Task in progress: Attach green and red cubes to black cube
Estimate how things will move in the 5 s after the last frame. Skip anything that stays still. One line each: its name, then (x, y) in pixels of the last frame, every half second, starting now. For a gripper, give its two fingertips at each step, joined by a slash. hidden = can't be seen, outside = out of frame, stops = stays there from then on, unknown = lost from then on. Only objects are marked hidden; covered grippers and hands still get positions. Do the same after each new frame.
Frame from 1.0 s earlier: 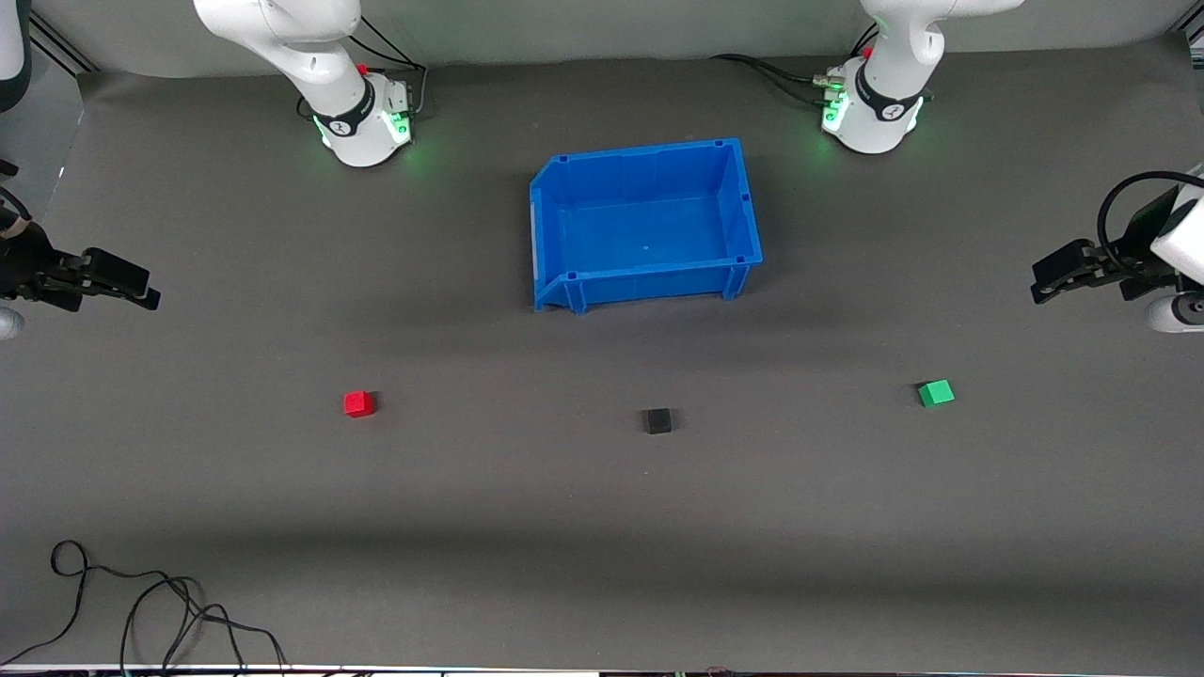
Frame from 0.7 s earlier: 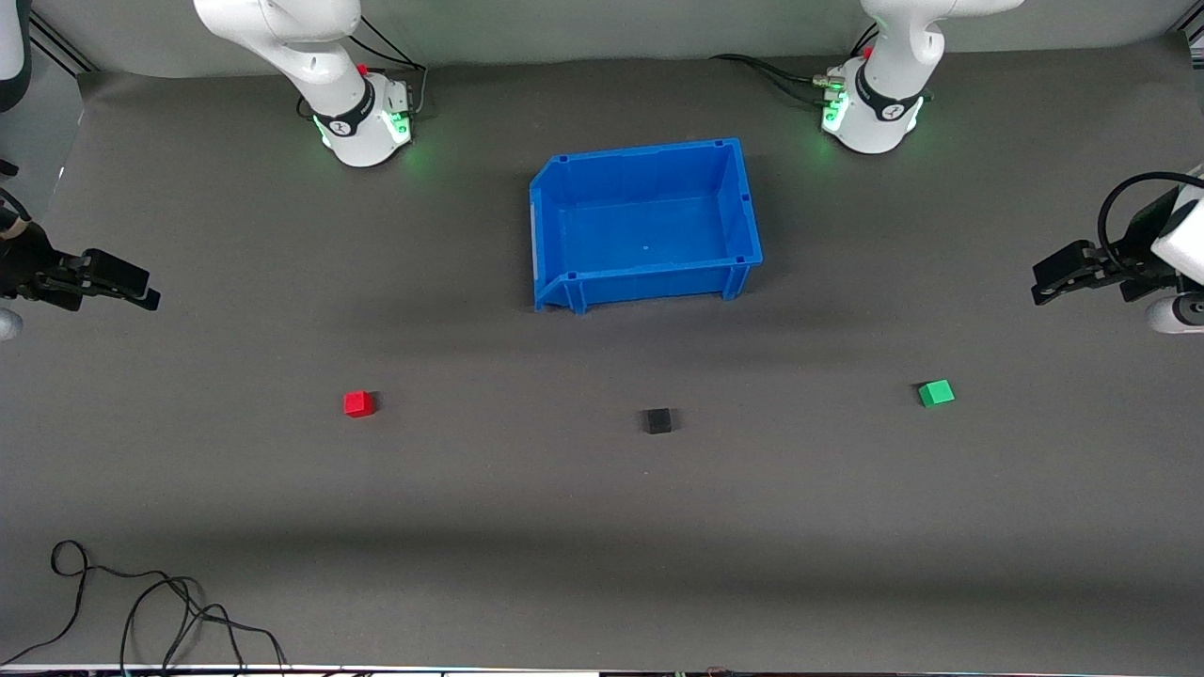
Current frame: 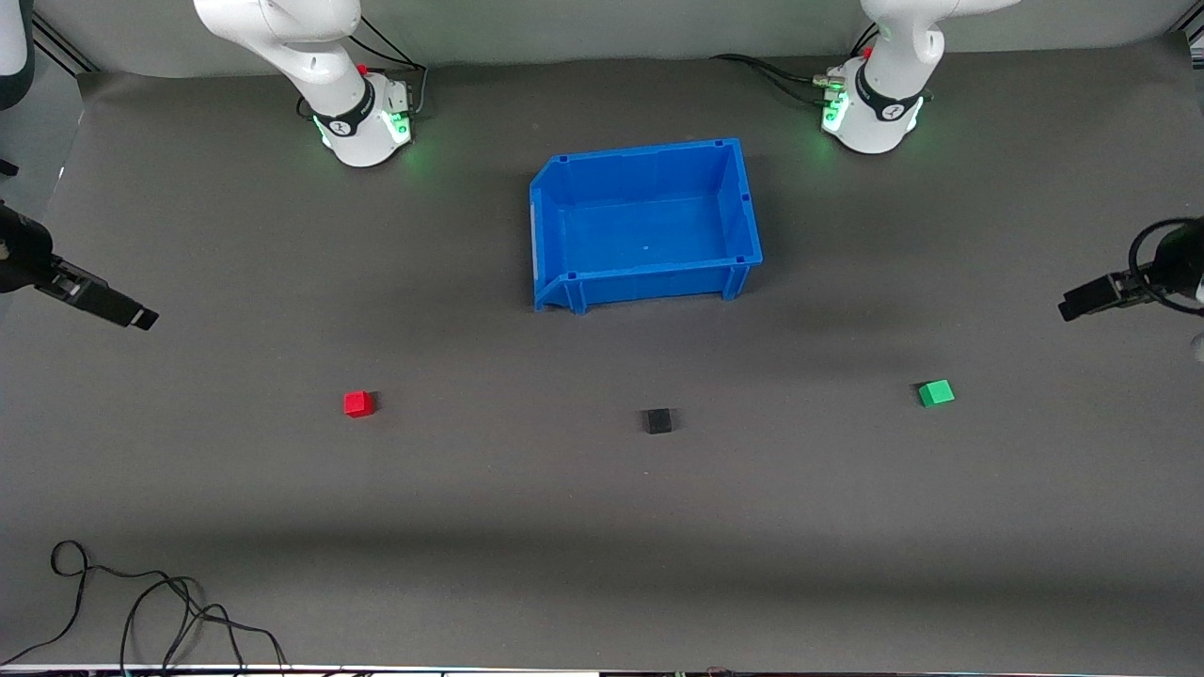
red cube: (357, 404) (357, 404) (357, 404) (357, 404) (357, 404) (357, 404) (356, 399) (363, 409) (420, 415) (521, 418) (595, 415)
green cube: (935, 393) (935, 393) (935, 393) (935, 393) (935, 393) (935, 393) (942, 395) (897, 412) (828, 422) (744, 424) (696, 422)
robot's left gripper: (1062, 317)/(1134, 298) (1005, 371)/(1060, 345) (953, 402)/(1001, 380) (927, 414)/(967, 393) (933, 407)/(956, 396) (932, 400)/(955, 390) (941, 404)/(958, 395) (929, 426)/(942, 409) (818, 432)/(822, 413) (737, 436)/(736, 417) (711, 428)/(708, 409)
robot's right gripper: (100, 290)/(151, 322) (164, 280)/(168, 345) (236, 316)/(235, 379) (303, 350)/(306, 403) (334, 373)/(337, 419) (351, 375)/(353, 420) (357, 389)/(358, 409) (352, 403)/(352, 424) (411, 410)/(411, 432) (536, 412)/(537, 433) (591, 408)/(594, 428)

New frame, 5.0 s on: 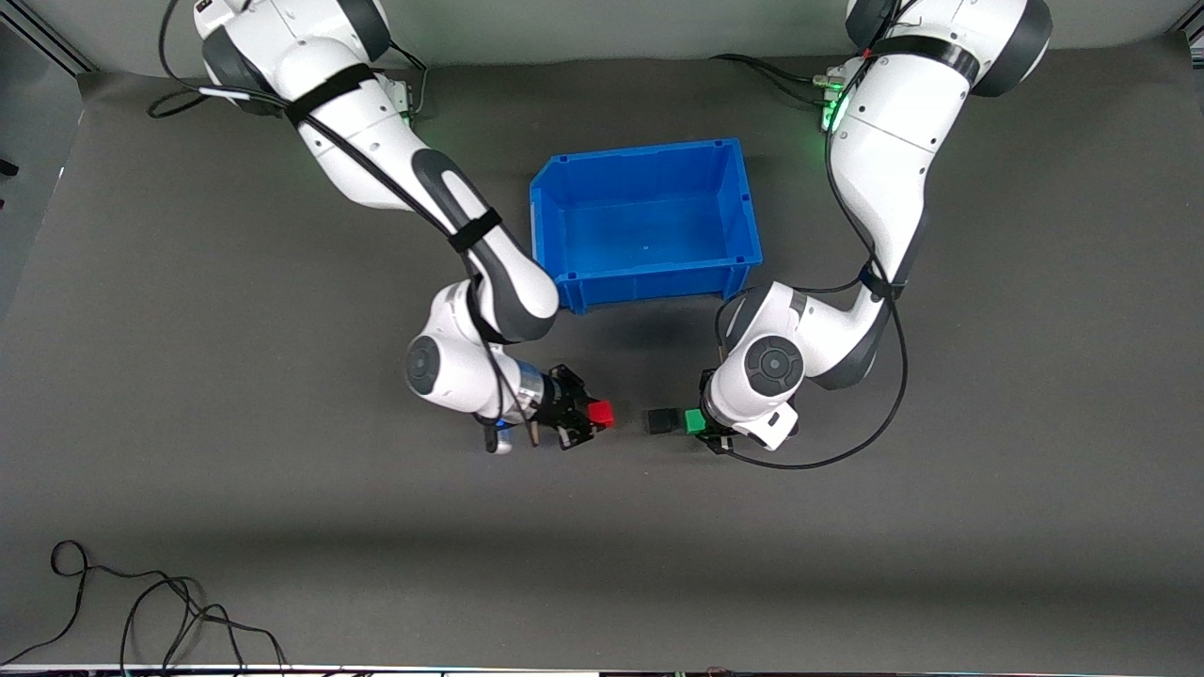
red cube: (600, 414) (622, 415) (631, 419) stops
robot's left gripper: (709, 428)/(706, 409) (697, 428)/(694, 409) (693, 425)/(691, 406) (688, 429)/(686, 403) (736, 465)/(733, 414) (841, 445)/(871, 398) (951, 397)/(1007, 372) (993, 350)/(1064, 346) (1073, 301)/(1153, 294) (1076, 318)/(1154, 311) (1068, 319)/(1147, 313)
robot's right gripper: (595, 407)/(599, 427) (617, 408)/(622, 427) (627, 414)/(633, 432) (629, 414)/(635, 432) (616, 411)/(627, 456) (517, 419)/(529, 473) (365, 378)/(393, 429) (231, 335)/(277, 374) (113, 314)/(179, 331) (80, 319)/(155, 320) (77, 317)/(152, 316)

